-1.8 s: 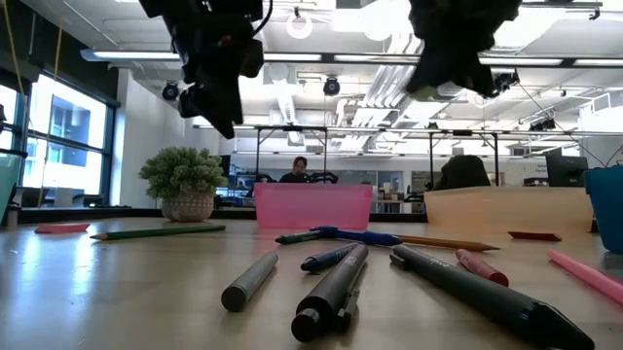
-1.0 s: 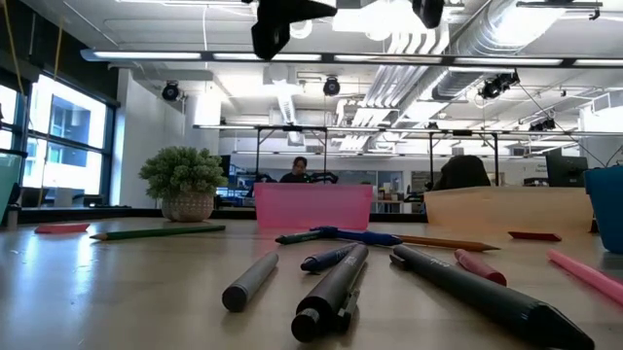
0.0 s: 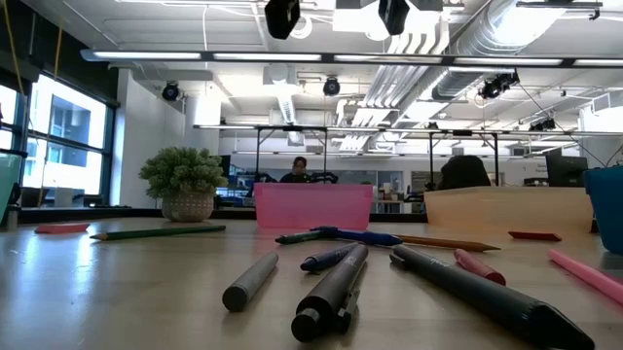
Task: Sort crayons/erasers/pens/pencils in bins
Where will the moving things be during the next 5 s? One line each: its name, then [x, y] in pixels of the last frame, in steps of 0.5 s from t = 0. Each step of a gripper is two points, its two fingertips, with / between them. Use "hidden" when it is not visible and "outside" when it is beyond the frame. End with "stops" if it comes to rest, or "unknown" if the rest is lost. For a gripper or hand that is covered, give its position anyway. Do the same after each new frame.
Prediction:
yellow-green eraser: hidden hidden hidden hidden hidden [297, 30] [190, 41] [15, 65] hidden hidden hidden
robot's left gripper: outside outside outside outside outside [299, 60]/[299, 59] [175, 70]/[175, 69] outside outside outside outside
robot's right gripper: outside outside outside outside outside outside/[351, 24] [382, 57]/[386, 79] [381, 62]/[385, 83] [380, 65]/[385, 85] [388, 75]/[393, 93] [390, 74]/[393, 92]

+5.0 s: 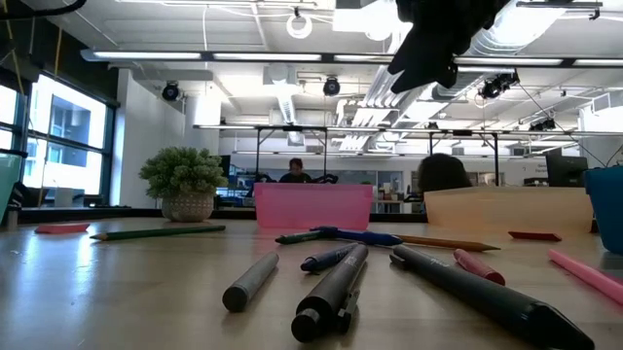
orange pencil: [415, 240] [415, 240] [415, 240] [415, 240] [415, 240] [415, 240] [415, 240] [417, 240] [411, 222] [394, 186] [338, 145]
robot's left gripper: outside [68, 86]/[81, 64] [120, 94]/[128, 82] [132, 105]/[137, 98] [133, 107]/[137, 101] stops
robot's right gripper: [390, 74]/[393, 92] [391, 82]/[398, 97] [400, 134]/[416, 145] [369, 167]/[391, 179] [356, 191]/[377, 193] [362, 225]/[377, 223] [358, 224]/[374, 223] [362, 241]/[376, 239] [374, 239]/[375, 239] [359, 187]/[359, 187] [314, 139]/[314, 139]

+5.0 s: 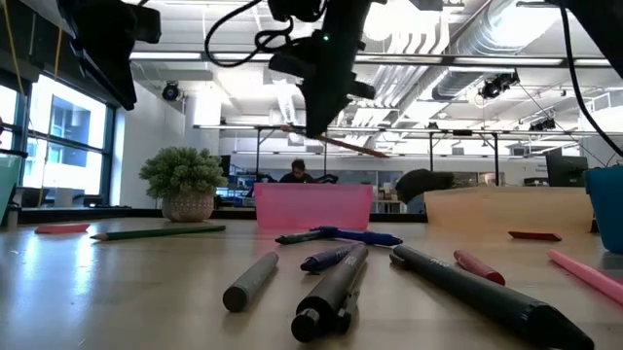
orange pencil: [334, 142] [312, 137] [310, 161] [308, 186] hidden hidden hidden hidden hidden hidden hidden
robot's left gripper: [131, 109]/[133, 103] [127, 110]/[133, 104] [127, 110]/[138, 104] [127, 110]/[139, 104] [126, 110]/[139, 104] [114, 111]/[128, 104] [94, 110]/[109, 103] [88, 117]/[109, 110] [42, 164]/[72, 164] [31, 204]/[63, 204] [40, 233]/[72, 237]
robot's right gripper: [312, 136]/[313, 136] [299, 132]/[299, 133] [300, 157]/[300, 157] [305, 183]/[305, 183] [307, 197]/[313, 198] [318, 165]/[329, 168] [335, 132]/[344, 134] [361, 109]/[367, 111] [386, 103]/[389, 105] stops

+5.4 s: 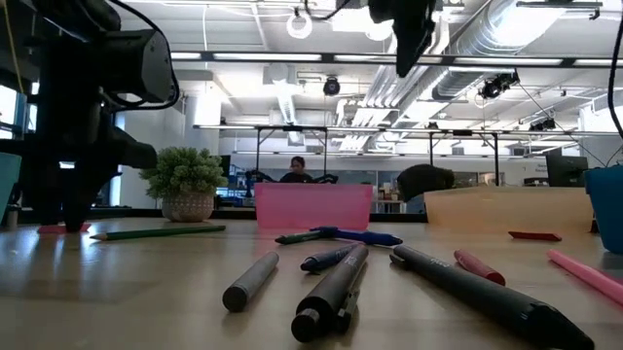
pink eraser: [64, 228] [68, 228] [90, 211] [26, 133] hidden hidden hidden hidden hidden hidden hidden
robot's left gripper: [52, 235]/[72, 237] [58, 234]/[69, 236] [80, 211]/[89, 211] [28, 127]/[35, 124] outside outside outside outside [50, 64]/[70, 36] [145, 87]/[159, 73] [154, 106]/[166, 98]
robot's right gripper: [401, 73]/[404, 76] [417, 42]/[419, 47] [421, 41]/[423, 45] [421, 41]/[423, 45] [417, 40]/[420, 44] [417, 39]/[420, 44] [420, 40]/[423, 44] [421, 39]/[423, 44] [429, 47]/[429, 52] [419, 88]/[426, 95] [352, 44]/[362, 58]

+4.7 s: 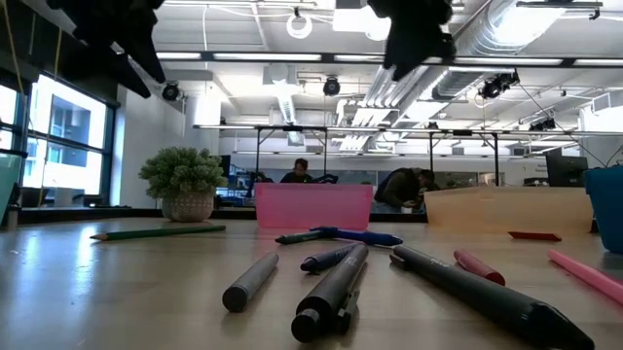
blue pen: [357, 236] [357, 236] [357, 236] [357, 236] [357, 236] [368, 227] [380, 218] [389, 156] [410, 116] [462, 141] [480, 175]
green crayon: [300, 237] [300, 237] [300, 237] [300, 237] [300, 237] [283, 237] [266, 237] stops
robot's left gripper: [151, 96]/[163, 85] [153, 111]/[165, 102] [153, 111]/[164, 103] [154, 111]/[164, 103] [154, 111]/[164, 102] [154, 111]/[163, 102] [154, 111]/[163, 102] [155, 110]/[165, 102] [173, 108]/[183, 98] [201, 102]/[213, 89] [235, 79]/[246, 60]
robot's right gripper: [384, 70]/[392, 80] [338, 55]/[349, 68] [341, 130]/[357, 136] [353, 194]/[370, 195] [364, 248]/[382, 245] [377, 248]/[379, 248] [398, 219]/[400, 218] [395, 144]/[397, 144] [422, 118]/[423, 117] [476, 150]/[478, 150] [496, 193]/[498, 193]

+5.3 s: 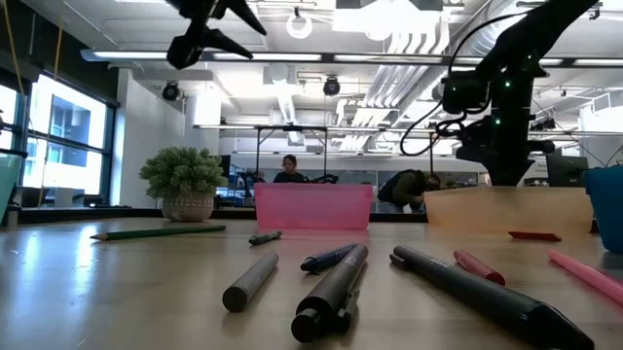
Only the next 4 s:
robot's left gripper: [253, 56]/[265, 37] [260, 90]/[277, 73] [264, 99]/[286, 80] [260, 144]/[286, 130] [224, 148]/[248, 140] [241, 136]/[264, 131] [261, 175]/[288, 170] [263, 198]/[291, 196] [253, 220]/[281, 220]
robot's right gripper: [502, 199]/[503, 199] [507, 215]/[509, 214] [495, 212]/[502, 209] [480, 195]/[488, 193] [476, 194]/[483, 192] stops

